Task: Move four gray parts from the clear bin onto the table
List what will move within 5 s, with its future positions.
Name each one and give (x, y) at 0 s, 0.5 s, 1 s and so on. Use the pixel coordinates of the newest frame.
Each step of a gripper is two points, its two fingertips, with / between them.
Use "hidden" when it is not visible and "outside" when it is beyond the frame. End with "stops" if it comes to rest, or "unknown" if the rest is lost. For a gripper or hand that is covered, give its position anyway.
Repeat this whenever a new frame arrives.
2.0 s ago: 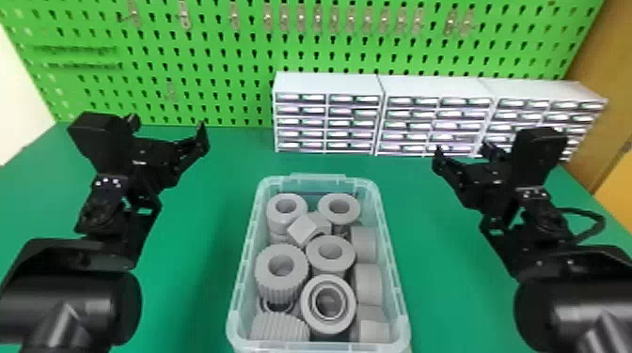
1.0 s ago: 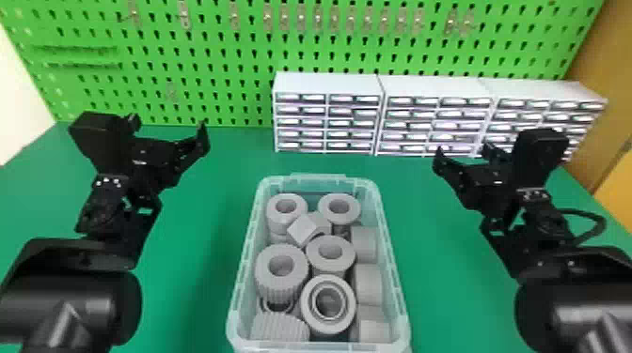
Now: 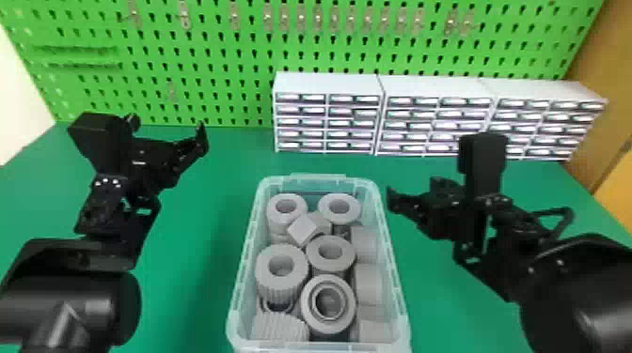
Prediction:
robot's right gripper: (389, 187)/(429, 179) (354, 211)/(391, 197) (332, 220)/(367, 199) (320, 237)/(352, 214) (310, 251)/(338, 225) (314, 249)/(341, 222) (316, 250)/(343, 223) (317, 255)/(342, 228) (309, 249)/(333, 220) (295, 251)/(317, 222) (284, 258)/(304, 228)

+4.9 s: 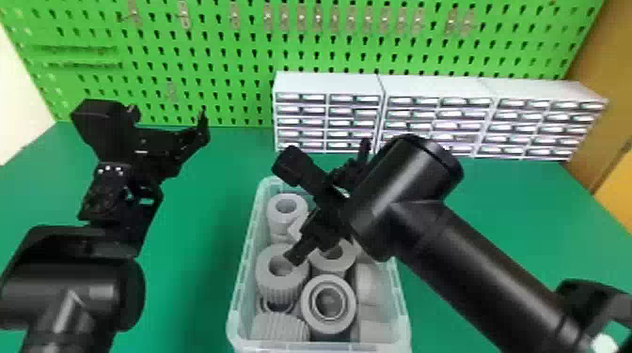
robot's right gripper: (286, 256)/(307, 227) (278, 263)/(295, 232) (274, 269)/(289, 238) (278, 262)/(293, 231) (282, 273)/(295, 243) (276, 274)/(289, 244) (273, 270)/(285, 239) (272, 268)/(283, 237) (275, 272)/(286, 241) (280, 272)/(291, 242) (286, 268)/(296, 239)

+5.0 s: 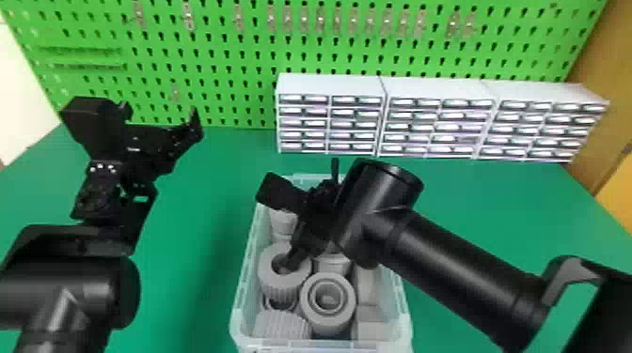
robot's right gripper: (286, 268)/(296, 239) (286, 269)/(296, 240) (285, 271)/(291, 252) (285, 265)/(296, 235) (278, 219)/(292, 183) (285, 206)/(303, 171) (270, 238)/(283, 203) (266, 258)/(276, 223) (273, 256)/(282, 222) (276, 257)/(285, 223) (270, 260)/(278, 226)

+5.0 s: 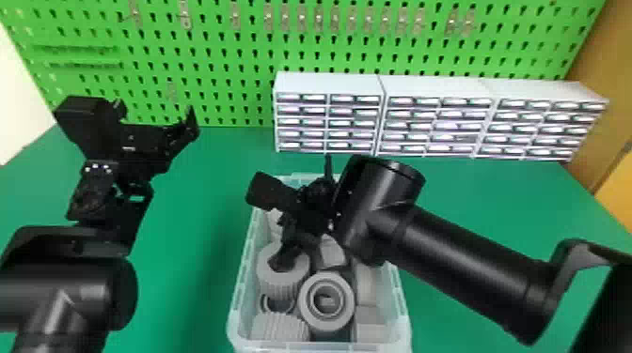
gray ribbed gear: (282, 270) (282, 274) (282, 274) (281, 272) (281, 270) (281, 242) (298, 206) (346, 196) (406, 212) (450, 238) (461, 274)
robot's left gripper: (131, 101)/(194, 107) (130, 100)/(193, 106) (130, 100)/(194, 106) (130, 101)/(193, 107) (129, 103)/(192, 109) (127, 107)/(190, 112) (125, 109)/(188, 115) (122, 111)/(186, 116) (125, 110)/(188, 115) (132, 110)/(194, 116) (137, 112)/(199, 117)
robot's right gripper: (270, 260)/(278, 226) (272, 267)/(280, 234) (273, 268)/(281, 238) (272, 259)/(275, 248) (269, 258)/(272, 246) (267, 219)/(271, 207) (285, 184)/(291, 173) (345, 169)/(353, 159) (415, 180)/(425, 173) (457, 217)/(469, 211) (463, 257)/(475, 251)

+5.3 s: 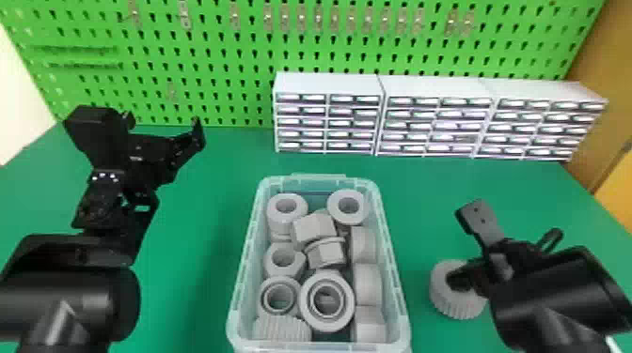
gray ribbed gear: (458, 289) (450, 294) (446, 291) stops
robot's left gripper: (139, 113)/(201, 119) (140, 113)/(201, 119) (140, 113)/(201, 119) (140, 113)/(201, 119) (141, 113)/(202, 119) (141, 113)/(202, 119) (138, 114)/(199, 119) (140, 116)/(201, 122) (149, 118)/(208, 125) (150, 124)/(209, 130) (149, 126)/(208, 132)
robot's right gripper: (459, 269)/(470, 264) (451, 277)/(461, 271) (448, 278)/(469, 268) (446, 260)/(472, 247) (415, 226)/(441, 211) (366, 232)/(387, 212) (356, 259)/(374, 236) (365, 274)/(379, 248) (359, 252)/(370, 225) (347, 268)/(357, 241) (372, 267)/(382, 240)

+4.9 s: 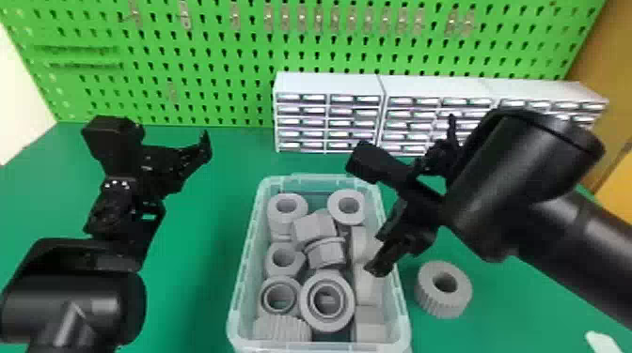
robot's left gripper: (149, 126)/(208, 132) (150, 125)/(208, 132) (150, 125)/(209, 132) (152, 124)/(211, 130) (155, 123)/(213, 129) (157, 122)/(215, 129) (158, 122)/(216, 129) stops
robot's right gripper: (367, 271)/(377, 243) (377, 272)/(387, 243) (373, 278)/(382, 249) (367, 287)/(376, 257) (356, 286)/(365, 257) (351, 278)/(360, 250) (349, 285)/(357, 257) (334, 284)/(341, 255) (330, 295)/(336, 267) (328, 296)/(333, 268) (323, 295)/(329, 268)

